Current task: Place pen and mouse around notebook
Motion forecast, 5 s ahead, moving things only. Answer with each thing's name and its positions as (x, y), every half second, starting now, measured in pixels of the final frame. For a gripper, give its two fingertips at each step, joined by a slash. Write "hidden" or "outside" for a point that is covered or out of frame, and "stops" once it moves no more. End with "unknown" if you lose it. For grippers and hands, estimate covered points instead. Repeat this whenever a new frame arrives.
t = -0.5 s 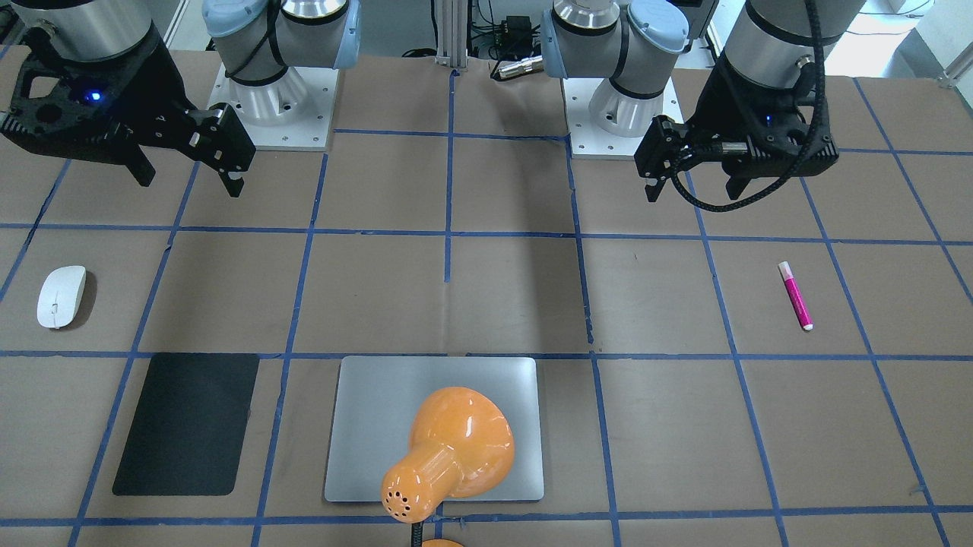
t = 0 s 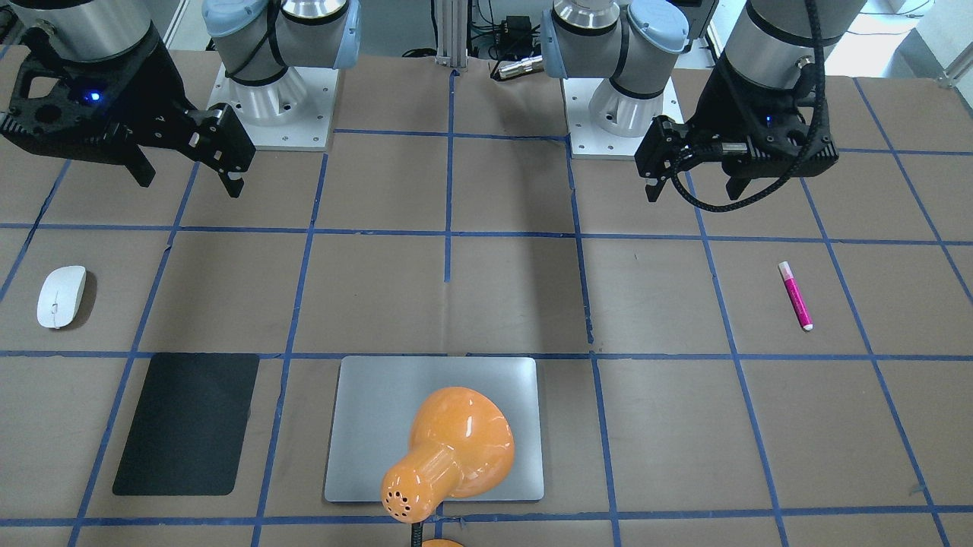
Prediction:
pink pen: (795, 296) (795, 296) (795, 296) (795, 296) (795, 296) (793, 294) (771, 288) (685, 273) (600, 259) (519, 263) (479, 280)
white computer mouse: (62, 296) (62, 296) (62, 296) (62, 296) (62, 296) (62, 296) (62, 296) (62, 296) (62, 296) (50, 305) (75, 344)
robot's left gripper: (726, 195)/(653, 197) (771, 214)/(704, 219) (833, 261)/(782, 266) (816, 283)/(771, 286) (821, 295)/(779, 299) (798, 299)/(787, 300) (785, 292)/(776, 293) (721, 271)/(713, 274) (607, 260)/(600, 266) (518, 261)/(515, 269) (475, 276)/(474, 285)
robot's right gripper: (235, 190)/(154, 181) (229, 190)/(147, 181) (194, 187)/(111, 173) (72, 184)/outside (45, 214)/outside (51, 250)/outside (61, 276)/(2, 281) (81, 287)/(27, 294) (92, 293)/(42, 301) (82, 299)/(47, 305) (82, 341)/(41, 348)

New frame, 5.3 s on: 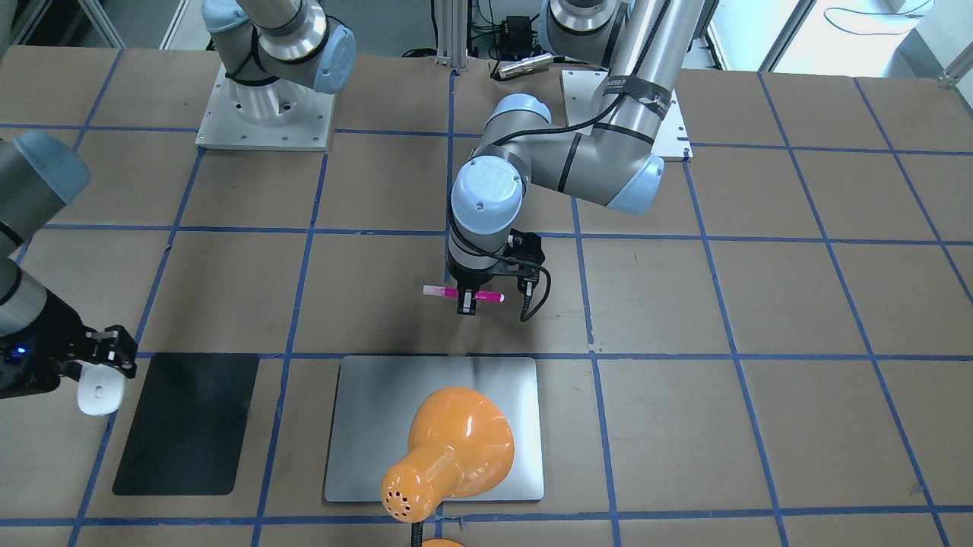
white computer mouse: (103, 380) (135, 400) (167, 420) (174, 423) stops
robot's left gripper: (466, 291)/(465, 300) (465, 297)/(464, 307) (460, 294)/(459, 304) (449, 284)/(447, 297) (460, 278)/(445, 317) (535, 276)/(497, 310) (649, 215)/(592, 235) (721, 192)/(652, 192) (738, 224)/(664, 223) (742, 235)/(667, 234) (733, 229)/(660, 228)
robot's right gripper: (129, 372)/(88, 379) (191, 412)/(153, 413) (203, 419)/(159, 419) (209, 399)/(147, 400) (226, 346)/(158, 343) (252, 268)/(179, 262) (278, 216)/(201, 212) (286, 207)/(208, 204) stops

